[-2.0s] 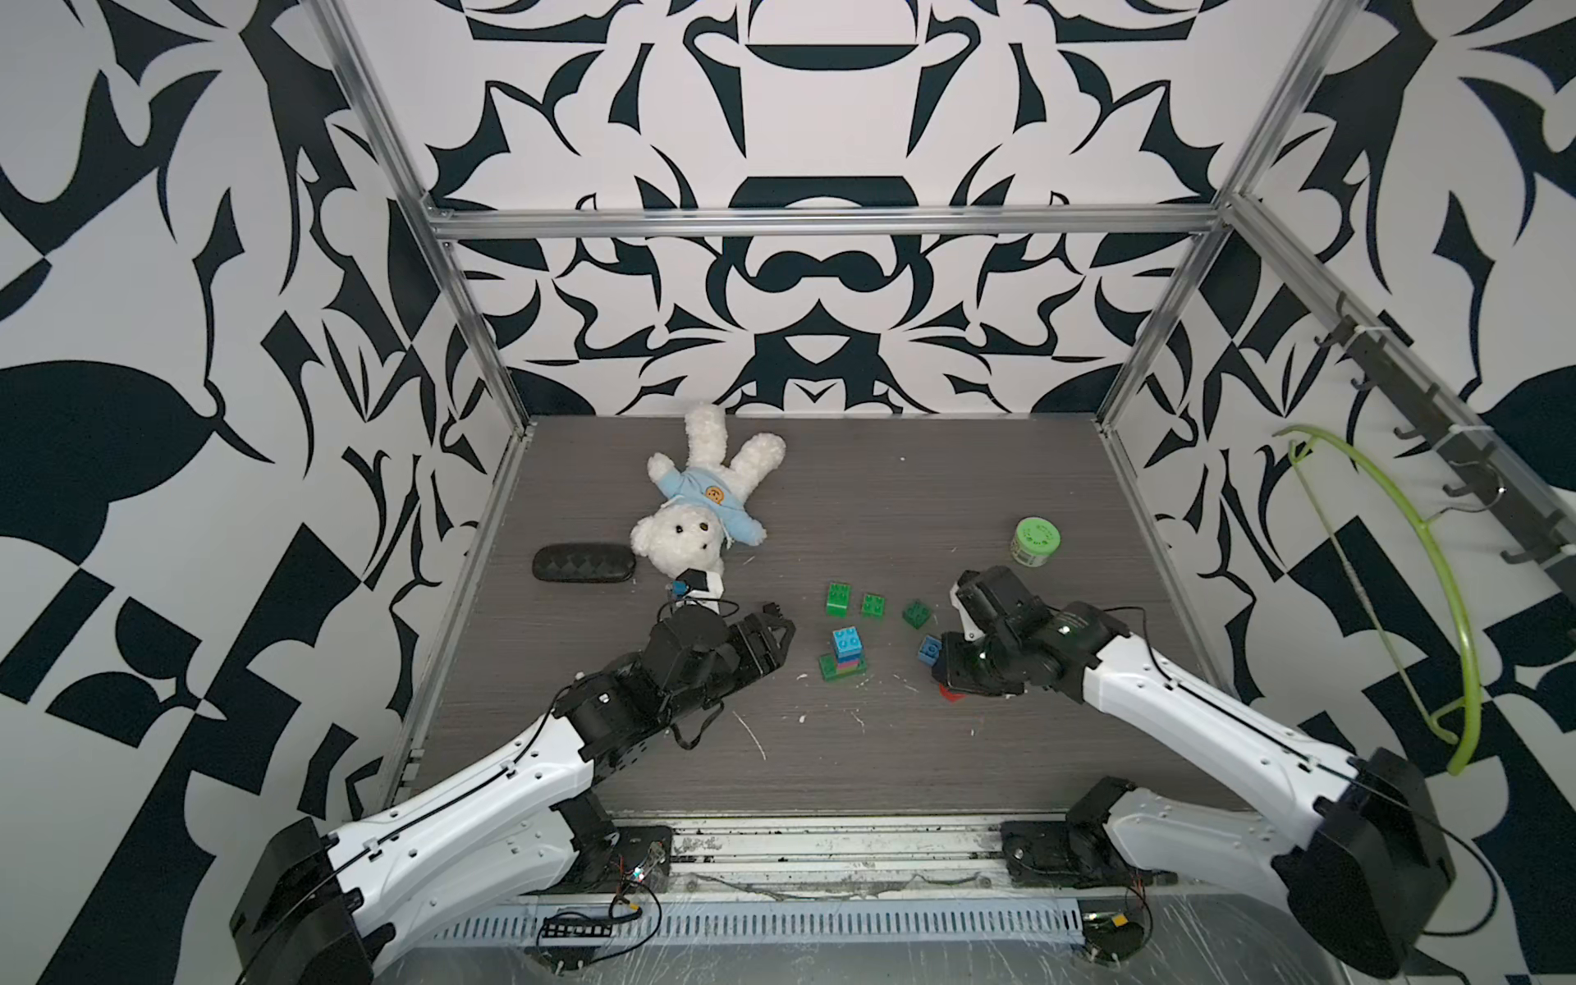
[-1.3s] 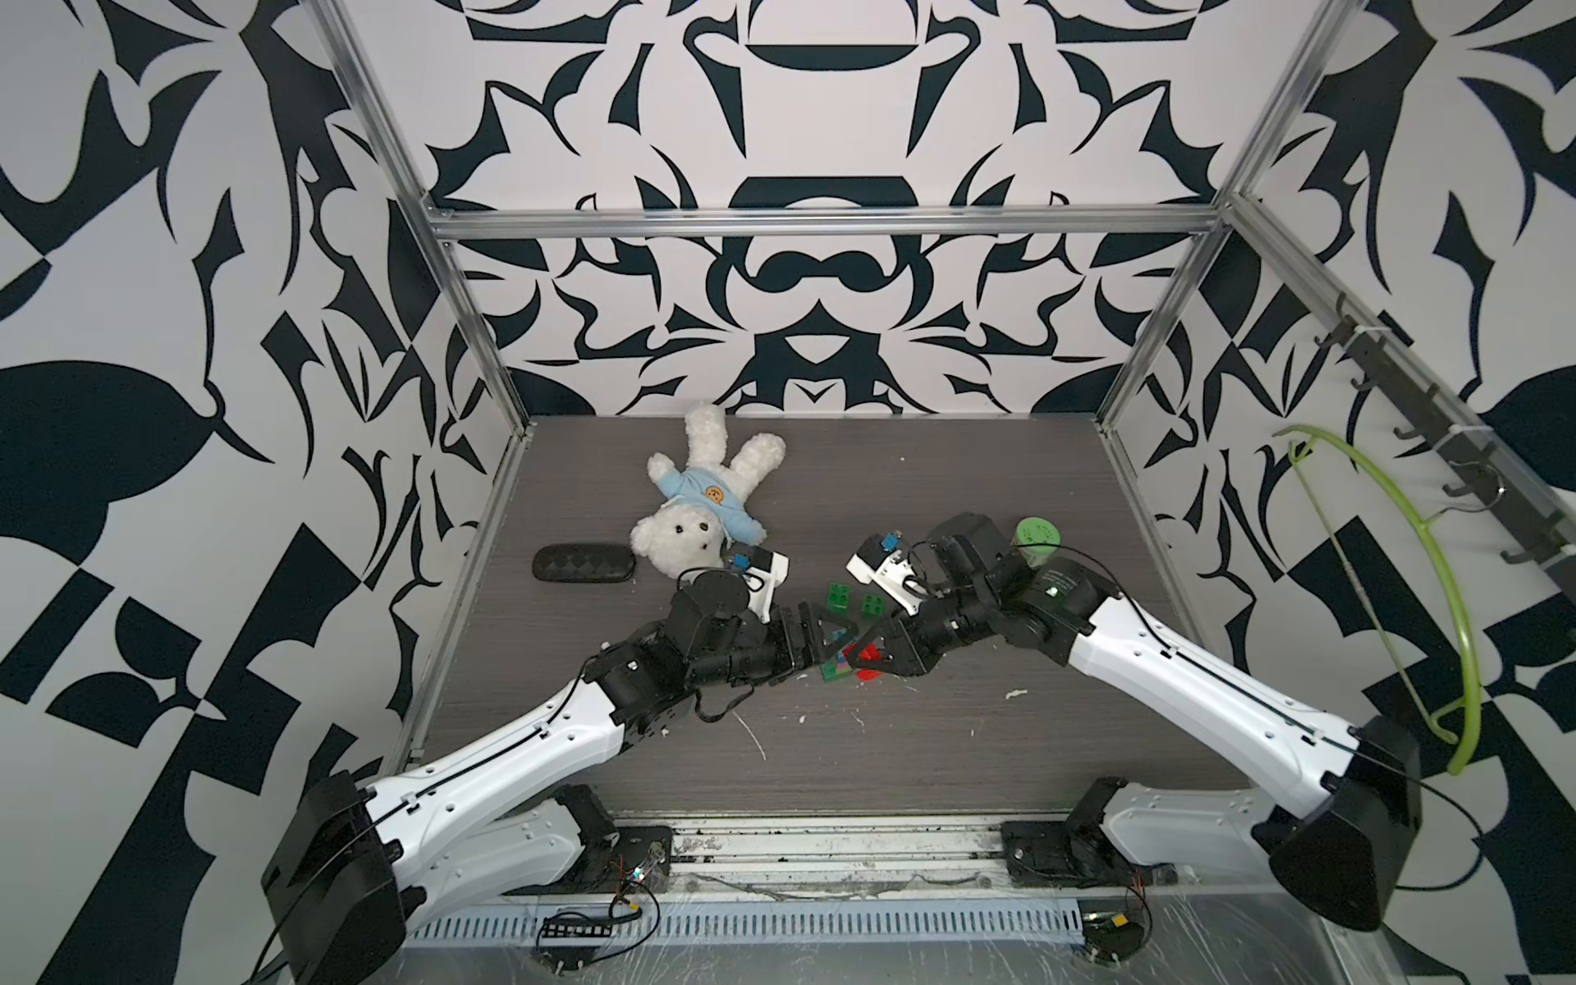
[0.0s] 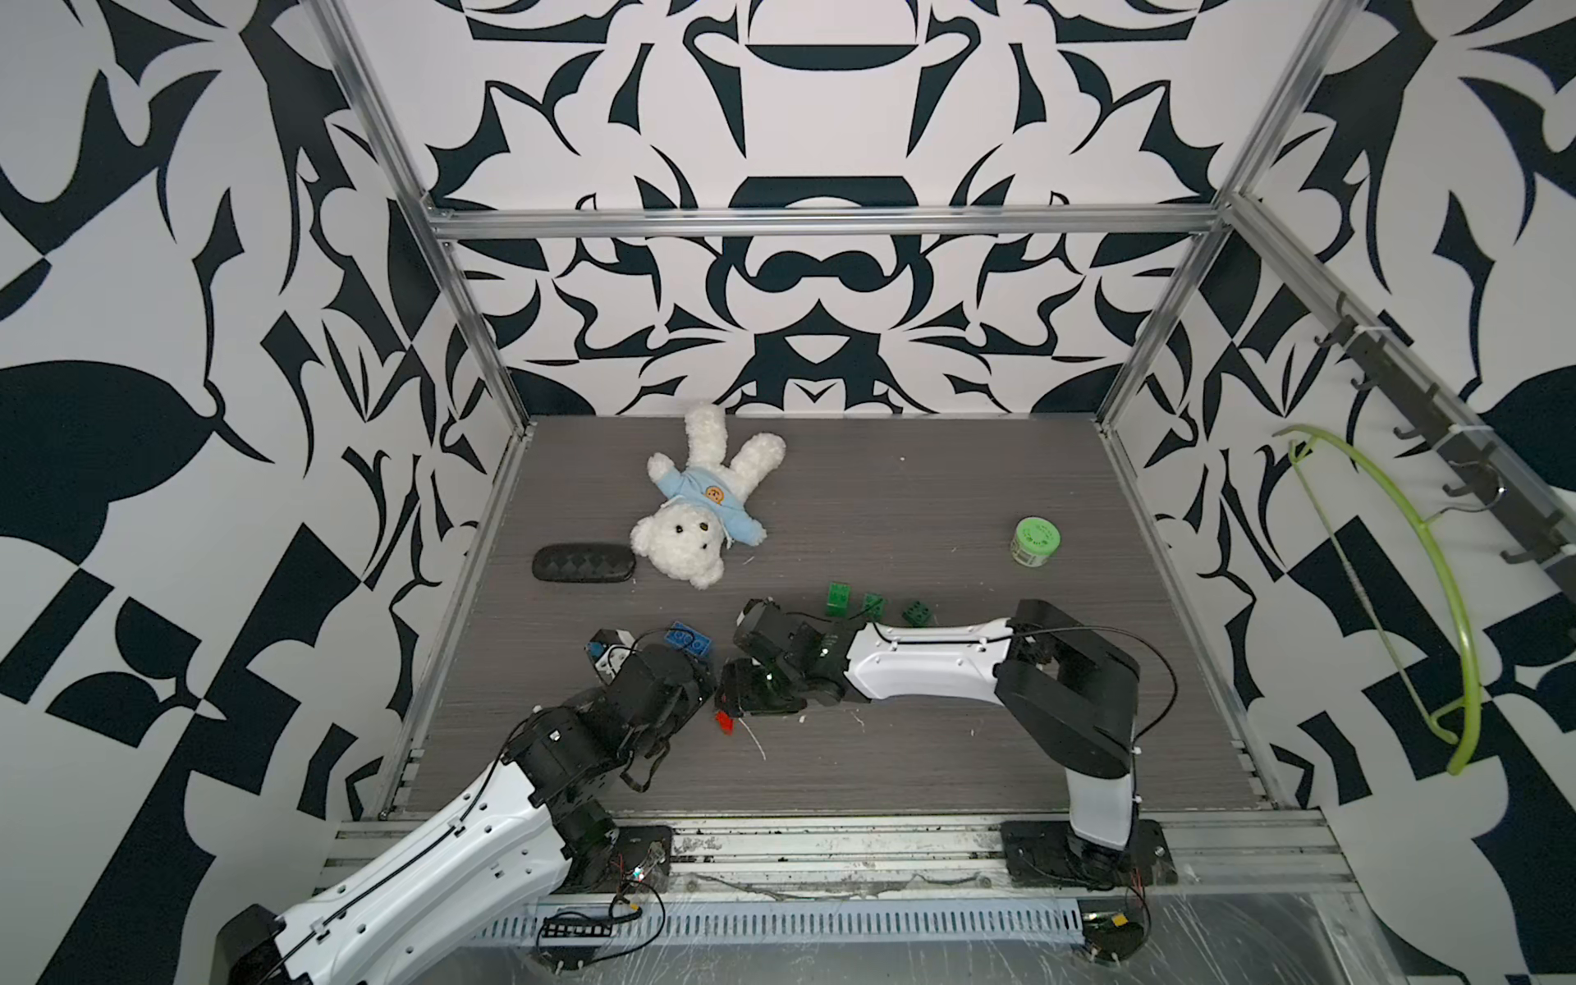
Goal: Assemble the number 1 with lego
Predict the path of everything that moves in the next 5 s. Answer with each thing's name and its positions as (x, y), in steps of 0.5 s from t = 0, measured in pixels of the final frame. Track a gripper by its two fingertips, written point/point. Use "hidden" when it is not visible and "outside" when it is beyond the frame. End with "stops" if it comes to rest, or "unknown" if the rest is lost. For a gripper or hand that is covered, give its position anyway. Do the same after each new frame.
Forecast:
red lego brick: (726, 717) (726, 714) (726, 714) hidden hidden hidden hidden (815, 657) (824, 667) stops
robot's left gripper: (674, 703)/(709, 664) (689, 716)/(725, 686) (700, 723)/(740, 705) (709, 722)/(743, 715) (706, 721)/(732, 720) (716, 701)/(733, 704) (786, 618)/(797, 634) (817, 636)/(818, 653) (832, 640)/(831, 658) (833, 650)/(831, 668) (831, 656)/(829, 674)
robot's right gripper: (714, 698)/(746, 698) (759, 666)/(793, 663) (821, 657)/(857, 654) (834, 657)/(868, 654) (848, 649)/(881, 647) (874, 634)/(905, 634) (918, 590)/(948, 588) (872, 617)/(902, 605) (827, 658)/(848, 640) (824, 674)/(842, 658) (822, 679)/(840, 663)

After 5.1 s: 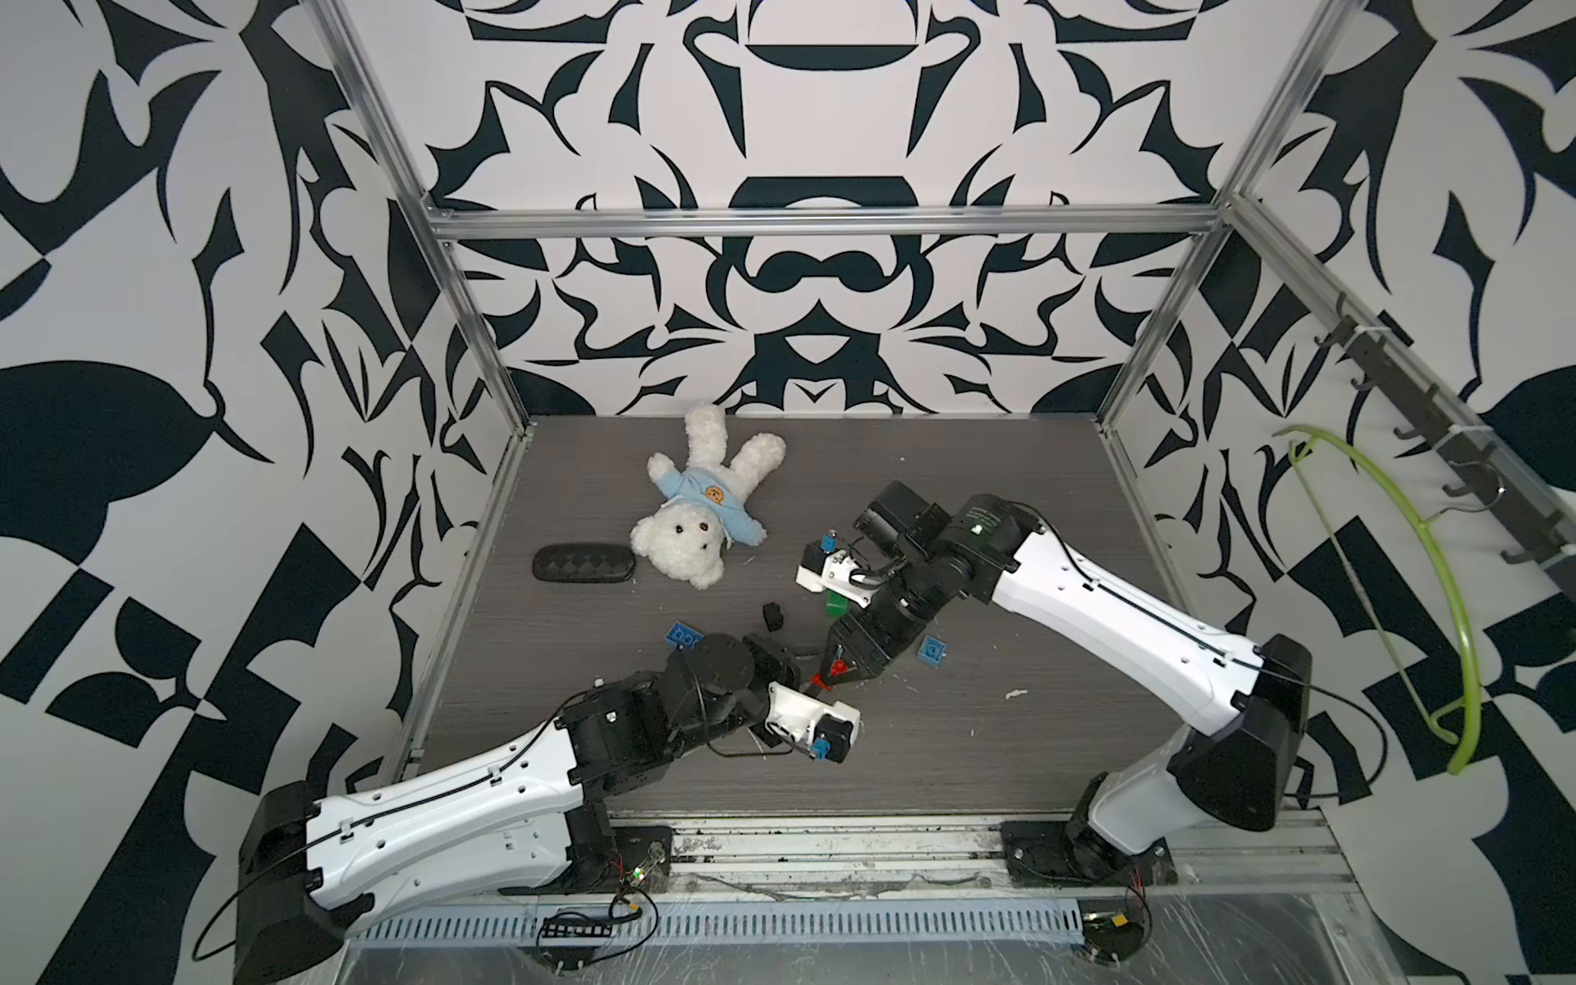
red lego brick: (832, 667) (833, 663) (837, 648) (841, 627) (841, 630) (840, 626) (838, 617) (839, 622) (842, 630) stops
robot's left gripper: (831, 656)/(829, 674) (830, 655)/(829, 674) (805, 614)/(819, 696) (726, 591)/(795, 629) (709, 657)/(759, 640) (743, 692)/(781, 653) (779, 671)/(812, 630) (806, 654)/(836, 617) stops
robot's right gripper: (822, 680)/(840, 664) (823, 680)/(834, 670) (841, 656)/(852, 645) (844, 634)/(849, 614) (853, 645)/(850, 623) (847, 636)/(841, 616) (847, 623)/(843, 603) (848, 632)/(844, 613) stops

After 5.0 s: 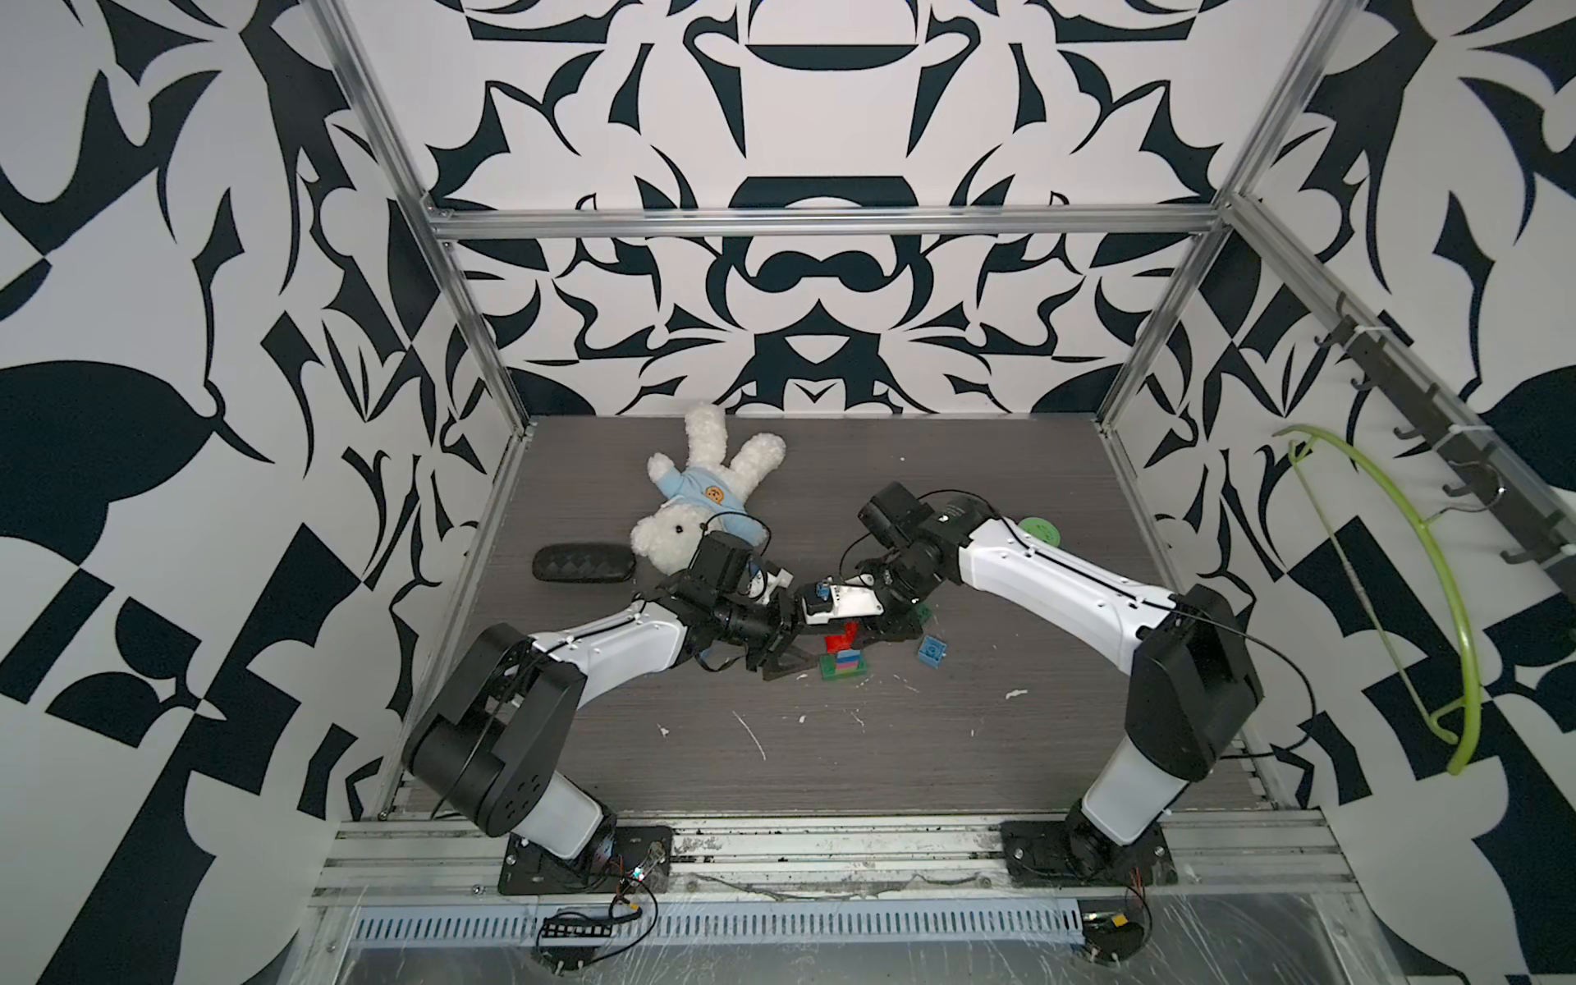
robot's right gripper: (850, 643)/(845, 624) (849, 646)/(844, 627) (848, 647)/(843, 624) (847, 654)/(840, 591) (854, 600)/(869, 566) (853, 602)/(881, 605) (846, 629)/(864, 631) (847, 634)/(864, 636) (846, 637)/(860, 638) (844, 634)/(869, 634) (847, 604)/(887, 594)

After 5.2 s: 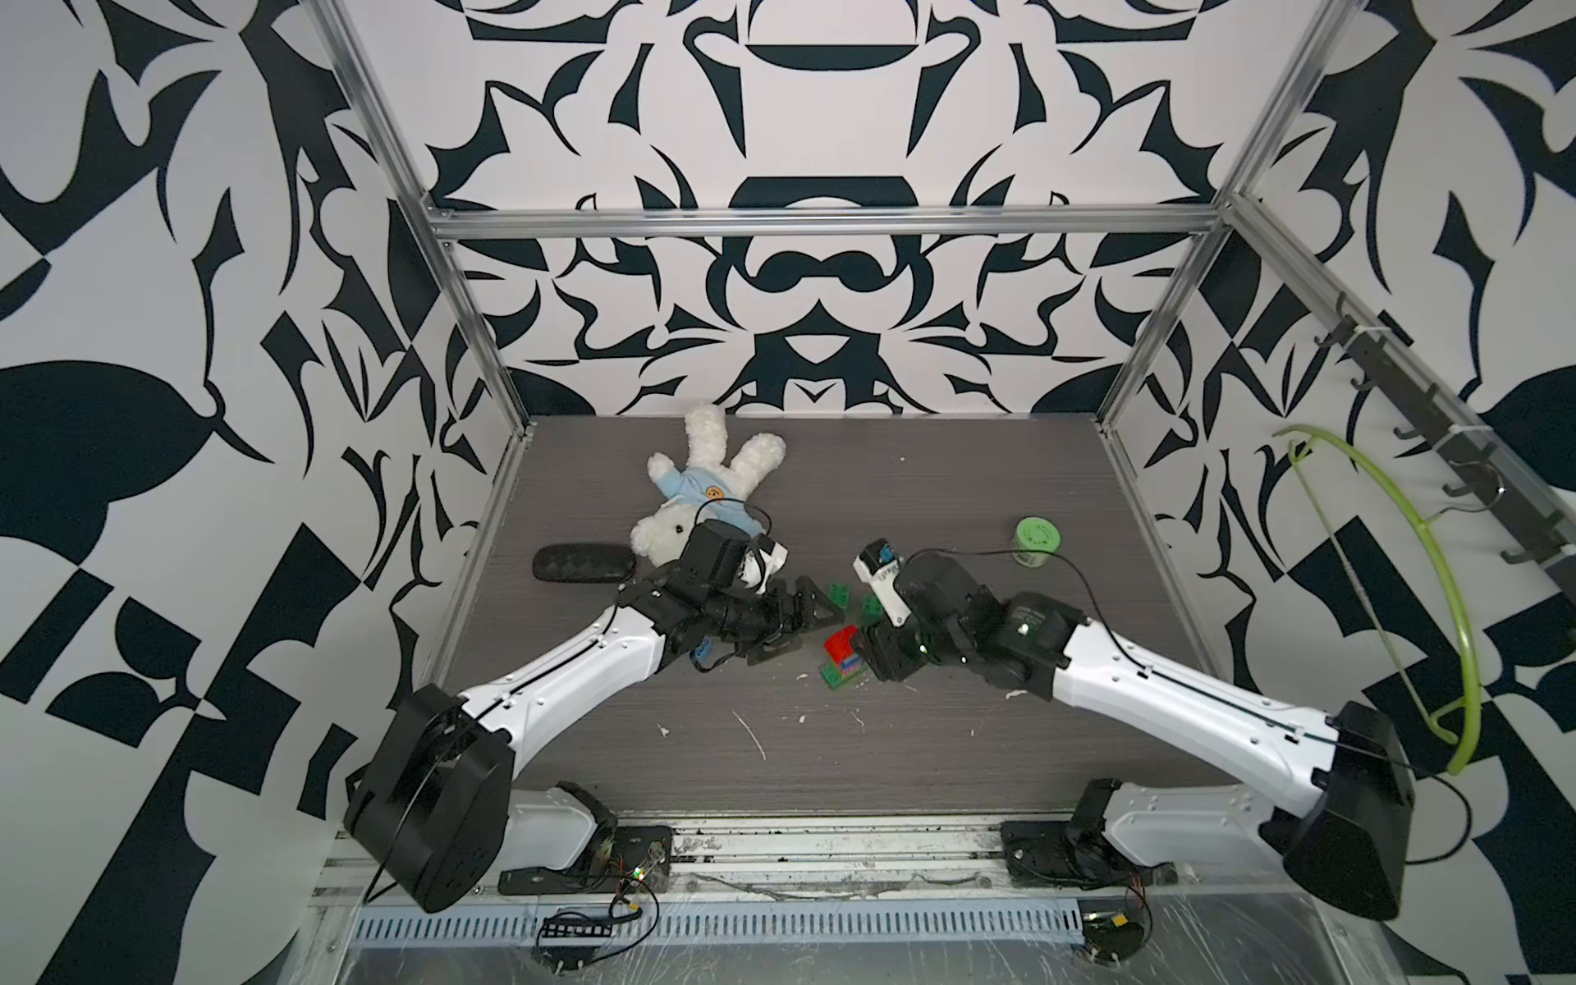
red lego brick: (842, 643) (842, 645) (839, 647) (835, 649) (837, 637) (840, 625) hidden hidden hidden (867, 665) (867, 665)
multicolored lego stack with green base: (842, 662) (842, 662) (840, 664) (838, 667) (840, 661) (852, 669) (880, 707) stops
robot's left gripper: (801, 641)/(842, 616) (765, 616)/(809, 591) (753, 618)/(795, 592) (756, 614)/(795, 588) (756, 615)/(795, 588) (704, 604)/(744, 571) (667, 609)/(712, 577) (663, 612)/(710, 583) (662, 614)/(709, 582) (664, 659)/(705, 615) (673, 647)/(704, 612)
robot's right gripper: (851, 641)/(884, 621) (841, 679)/(869, 651) (829, 675)/(852, 648) (832, 669)/(848, 650) (834, 670)/(847, 655) (847, 647)/(865, 637) (860, 704)/(880, 699) (867, 703)/(888, 700) (853, 688)/(894, 683) (888, 618)/(927, 614) (897, 621)/(934, 618)

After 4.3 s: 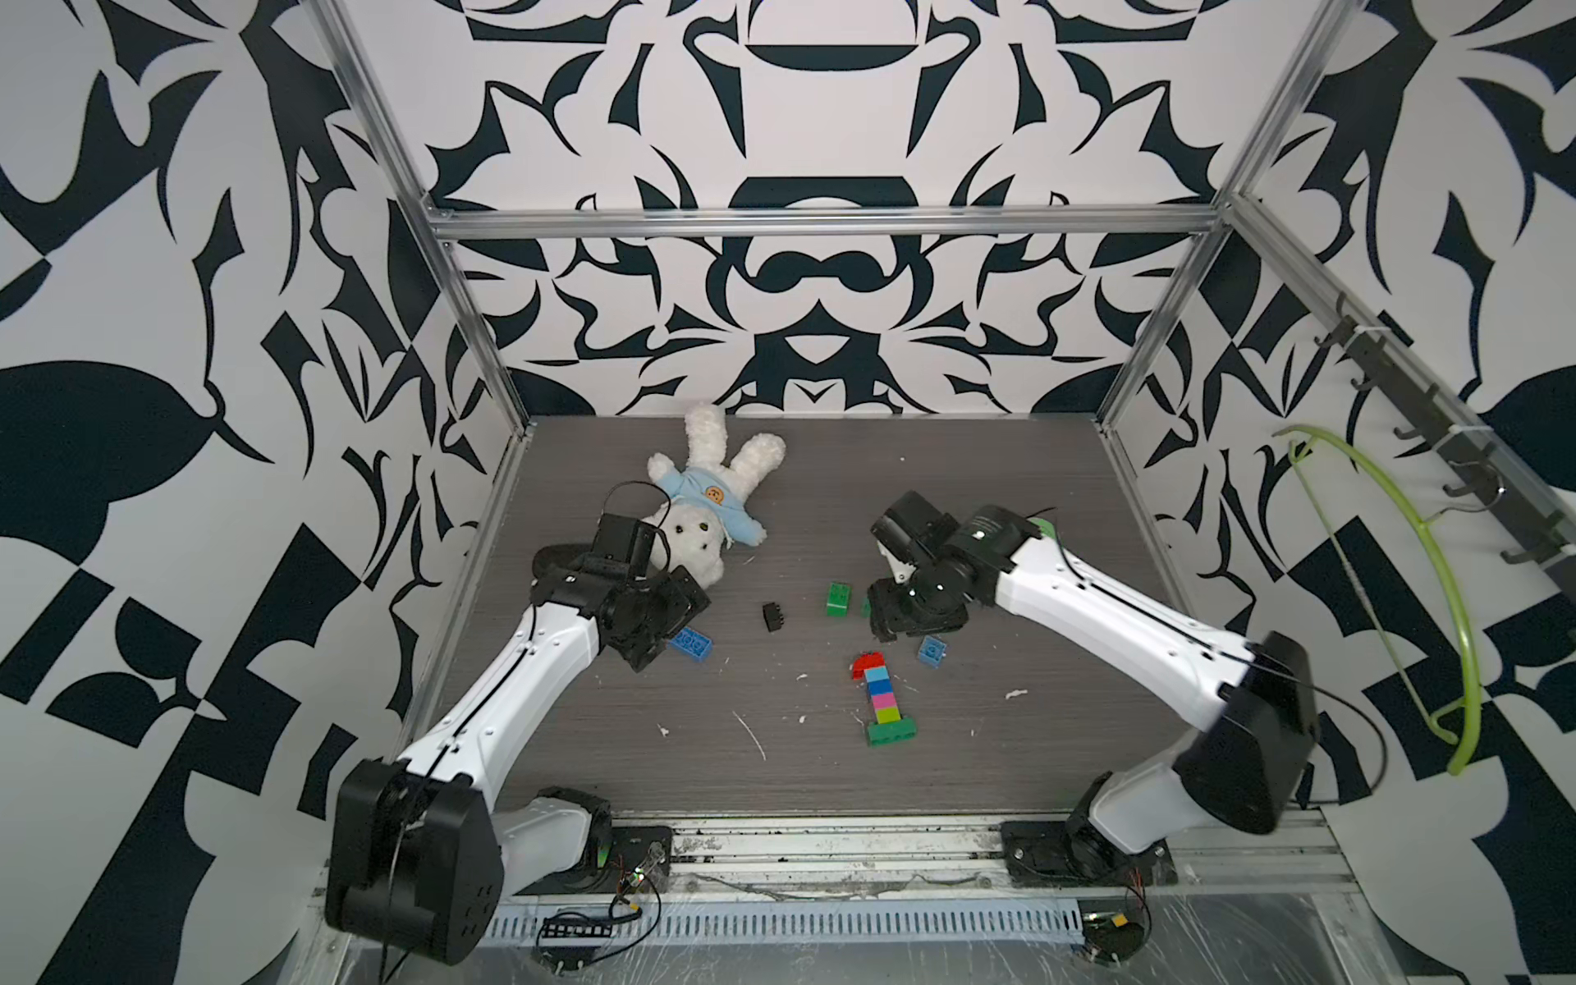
long blue lego brick: (689, 640) (689, 640) (691, 633) (695, 615) (713, 589) (740, 556) (767, 536) (786, 586) (765, 685) stops
robot's left gripper: (663, 643)/(706, 601) (671, 649)/(707, 609) (674, 654)/(699, 626) (679, 647)/(693, 631) (725, 554)/(734, 539) (760, 530)/(764, 520) (759, 521)/(762, 511) (695, 568)/(722, 522) (650, 653)/(677, 592) stops
robot's right gripper: (871, 625)/(911, 621) (899, 626)/(937, 622) (900, 619)/(937, 616) (912, 592)/(947, 589) (839, 563)/(857, 563) (759, 539)/(777, 552) (752, 536)/(757, 544) (792, 600)/(805, 588) (777, 699)/(780, 676) (768, 700)/(769, 678) (757, 700)/(759, 665)

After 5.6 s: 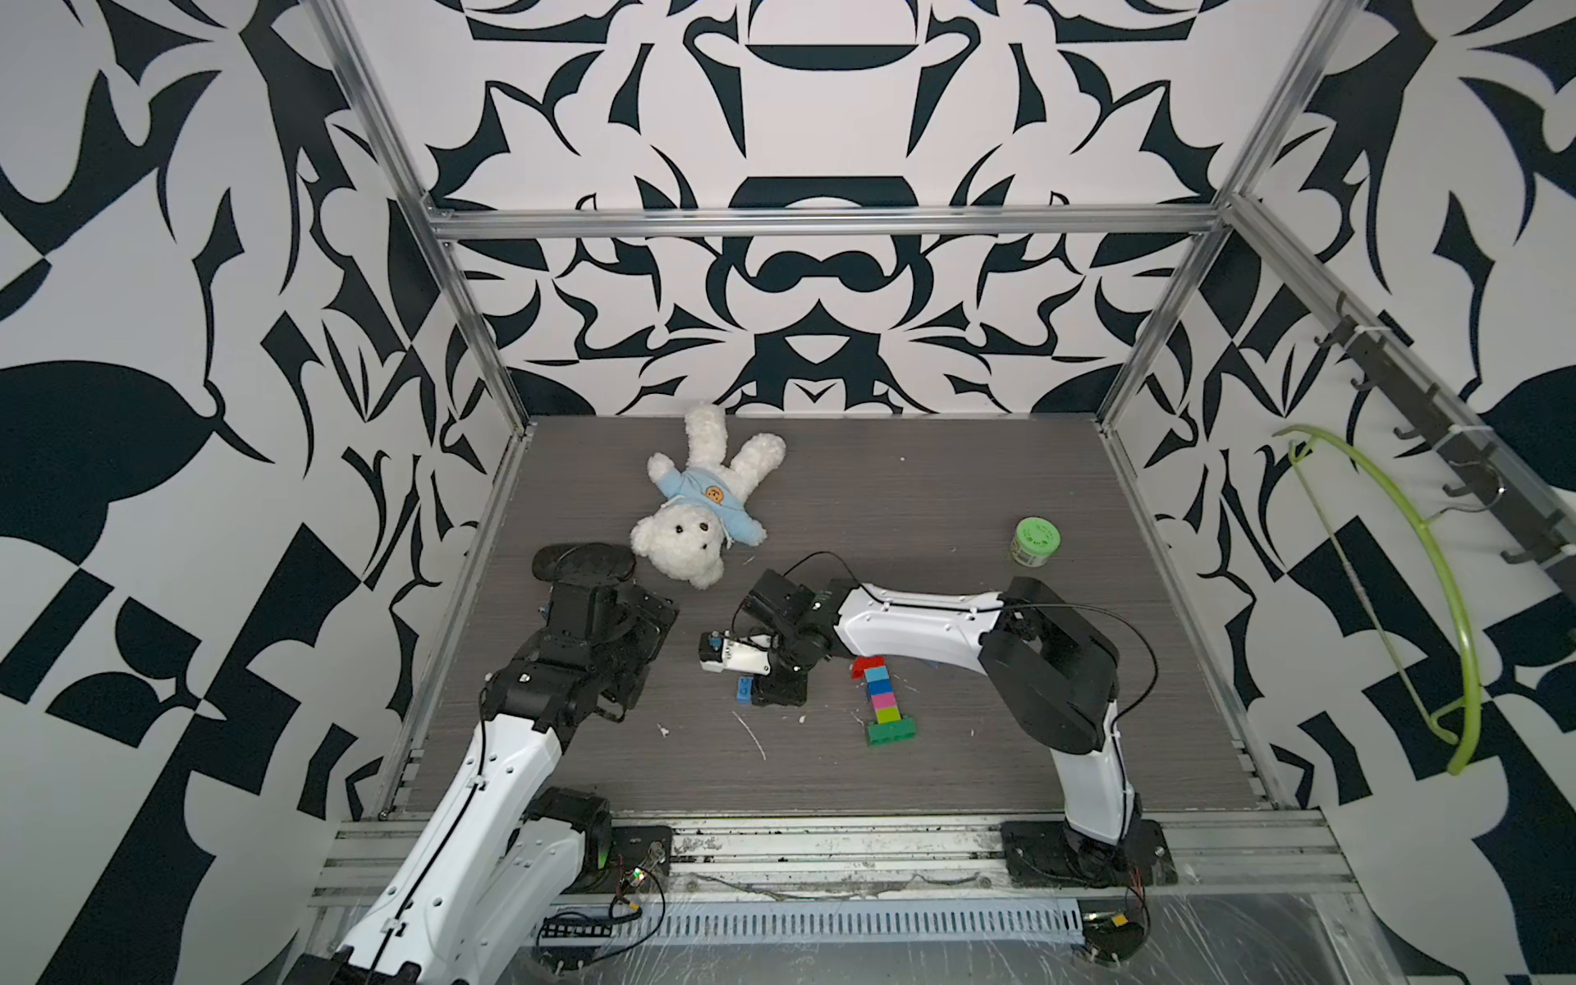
small black lego brick: hidden hidden (773, 616) (773, 616) (773, 616) (773, 616) (787, 610) (803, 604) stops
robot's left gripper: (646, 664)/(675, 603) (646, 663)/(675, 603) (653, 660)/(687, 603) (698, 638)/(743, 599) (748, 618)/(789, 601) (757, 621)/(785, 613) (765, 617)/(782, 613) (801, 606)/(815, 600) (815, 609)/(827, 604) (821, 610)/(832, 606) (799, 616)/(839, 603)
robot's right gripper: (751, 701)/(753, 679) (768, 709)/(768, 690) (766, 700)/(769, 663) (867, 565)/(891, 559) (891, 582)/(917, 580) (893, 584)/(919, 582) (887, 582)/(912, 577) (852, 613)/(864, 580) (818, 636)/(822, 597) (811, 625)/(814, 591) (813, 628)/(814, 606)

